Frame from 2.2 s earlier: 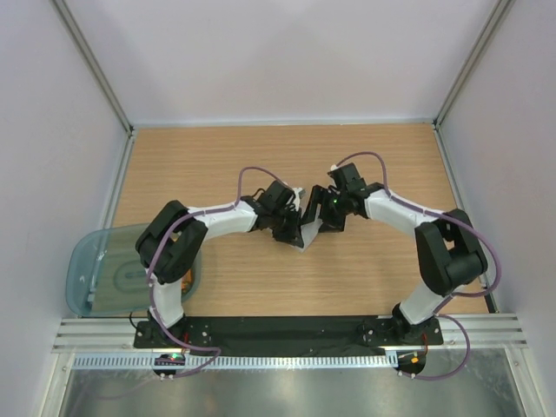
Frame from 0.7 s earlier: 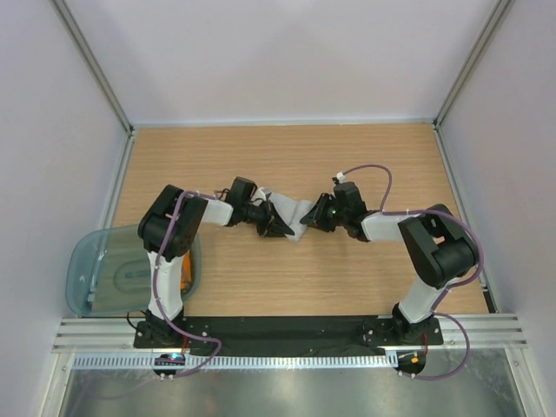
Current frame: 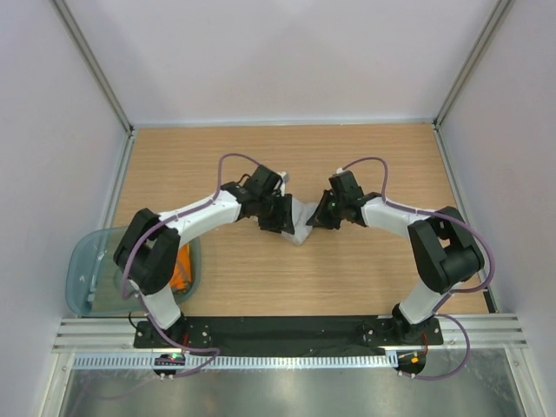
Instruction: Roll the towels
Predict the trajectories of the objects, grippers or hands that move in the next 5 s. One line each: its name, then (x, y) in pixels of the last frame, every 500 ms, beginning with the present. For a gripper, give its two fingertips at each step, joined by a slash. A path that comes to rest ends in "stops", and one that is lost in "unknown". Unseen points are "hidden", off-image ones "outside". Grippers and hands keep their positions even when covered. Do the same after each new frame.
grey towel: (291, 219) (293, 221) (294, 223) (293, 225) (294, 225) (298, 226) (301, 228) (299, 225) (295, 220) stops
robot's left gripper: (283, 232)/(294, 232) (291, 235)/(305, 241) (295, 237)/(307, 244) (293, 236)/(308, 246) (293, 243)/(301, 248) (300, 246)/(303, 248) (303, 245)/(307, 246) (303, 240)/(306, 239) (300, 239)/(302, 237) (300, 239)/(302, 237) (295, 241)/(300, 237)
robot's right gripper: (309, 224)/(310, 225) (307, 225)/(309, 226) (307, 229)/(308, 230) (306, 230)/(307, 230) (304, 231)/(306, 231) (302, 230)/(320, 237) (323, 210)/(346, 220) (317, 225)/(335, 236) (309, 217)/(324, 229) (302, 222)/(311, 228) (305, 226)/(307, 228)

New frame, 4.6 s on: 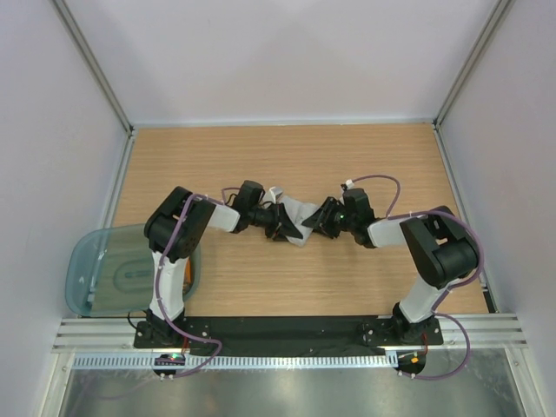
grey towel: (294, 219) (293, 222) (291, 230) hidden hidden (293, 233) (289, 236) (288, 237) (287, 236) (286, 232) (283, 229)
robot's left gripper: (300, 239)/(302, 237) (292, 241)/(298, 236) (279, 241)/(293, 243) (288, 241)/(304, 250) (289, 248)/(304, 256) (284, 244)/(300, 253) (289, 246)/(301, 256) (290, 253)/(293, 255) (288, 253)/(292, 255) (285, 245)/(288, 245) (282, 241)/(285, 240)
robot's right gripper: (304, 224)/(309, 228) (305, 227)/(307, 228) (303, 234)/(306, 235) (301, 236)/(305, 237) (301, 238)/(304, 240) (300, 239)/(303, 241) (299, 241)/(303, 243) (298, 242)/(301, 244) (301, 224)/(318, 234) (317, 203)/(334, 214) (300, 218)/(315, 227)

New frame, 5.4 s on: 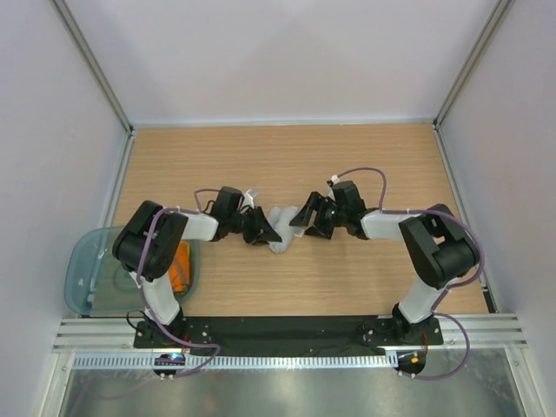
robot's left gripper: (278, 242)/(280, 240) (277, 243)/(279, 241) (265, 245)/(275, 242) (264, 246)/(280, 251) (270, 252)/(285, 259) (266, 251)/(282, 259) (275, 244)/(293, 256) (278, 241)/(295, 255) (275, 247)/(284, 253) (275, 245)/(281, 247) (276, 244)/(281, 245)
robot's right gripper: (291, 224)/(305, 233) (284, 226)/(289, 229) (284, 227)/(288, 229) (287, 230)/(291, 232) (287, 232)/(291, 234) (287, 234)/(291, 235) (287, 236)/(291, 238) (287, 237)/(291, 239) (286, 237)/(290, 239) (278, 229)/(295, 236) (283, 218)/(304, 225)

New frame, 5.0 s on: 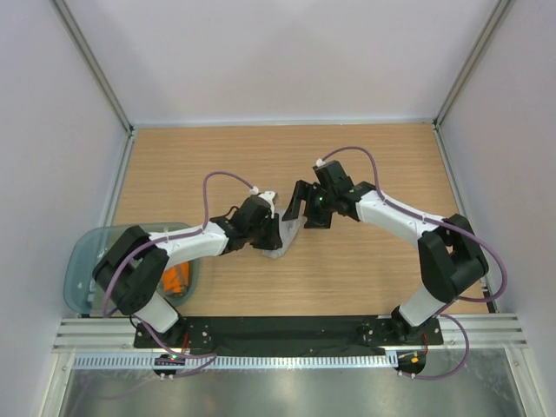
grey towel: (281, 234) (281, 237) (279, 241) (276, 239) (275, 219) (278, 206) hidden hidden (244, 211) (183, 190) (150, 187)
robot's left gripper: (276, 244)/(281, 245) (278, 245)/(283, 246) (279, 247)/(284, 248) (276, 239)/(294, 242) (268, 223)/(288, 226) (268, 225)/(292, 232) (254, 226)/(280, 234) (258, 231)/(263, 233) (216, 228)/(221, 229) (147, 215)/(154, 214) (148, 218)/(154, 216)
robot's right gripper: (284, 219)/(304, 226) (277, 227)/(297, 234) (279, 234)/(282, 235) (275, 235)/(279, 237) (271, 211)/(274, 212) (273, 207)/(276, 209) (270, 207)/(274, 209) (263, 211)/(267, 214) (257, 204)/(276, 214) (263, 210)/(283, 220) (200, 242)/(221, 242)

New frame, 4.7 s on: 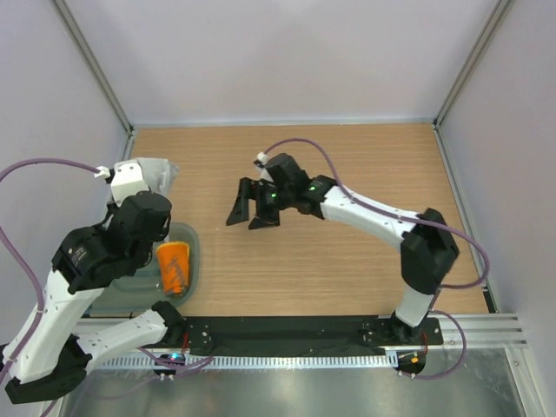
grey towel: (154, 181) (153, 188) (160, 190) (173, 189) (187, 194) (198, 208) (211, 226) (223, 243) (213, 248) (202, 252) (175, 265)
translucent blue-green plastic bin: (133, 268) (133, 268) (145, 257) (182, 227) (202, 222) (204, 227) (205, 228) (207, 229) (196, 234) (185, 240) (157, 251)
rolled orange towel: (174, 268) (174, 268) (184, 259) (218, 233) (239, 229) (242, 234) (246, 236) (249, 237) (239, 240) (229, 242) (203, 257)
robot's left gripper: (147, 212)/(153, 211) (150, 219)/(157, 218) (153, 222)/(160, 220) (167, 224)/(173, 223) (185, 215)/(190, 216) (192, 232)/(196, 233) (216, 249)/(220, 250) (217, 256)/(231, 259) (213, 252)/(241, 256) (205, 228)/(239, 229) (183, 231)/(219, 230)
robot's right gripper: (229, 223)/(250, 227) (186, 255)/(206, 253) (196, 247)/(197, 247) (245, 212)/(247, 212) (256, 216)/(258, 217) (262, 216)/(265, 217) (262, 219)/(265, 219) (262, 220)/(265, 221) (262, 221)/(264, 221) (240, 227)/(243, 227) (211, 246)/(214, 246)

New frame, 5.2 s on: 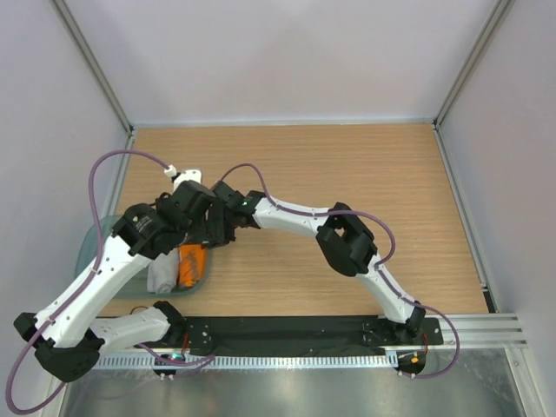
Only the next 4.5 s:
robot's left gripper: (182, 232)/(218, 231) (175, 231)/(212, 229) (161, 223)/(198, 218) (162, 223)/(197, 221) (154, 226)/(188, 226) (155, 227)/(190, 227) (152, 232)/(186, 228) (156, 231)/(190, 230) (167, 221)/(202, 224) (179, 211)/(213, 216)
robot's right gripper: (203, 248)/(208, 248) (208, 242)/(234, 244) (226, 218)/(254, 213) (299, 212)/(329, 207) (326, 219)/(357, 217) (327, 222)/(359, 220) (319, 216)/(351, 214) (322, 215)/(354, 213) (333, 209)/(365, 209) (361, 198)/(394, 201)

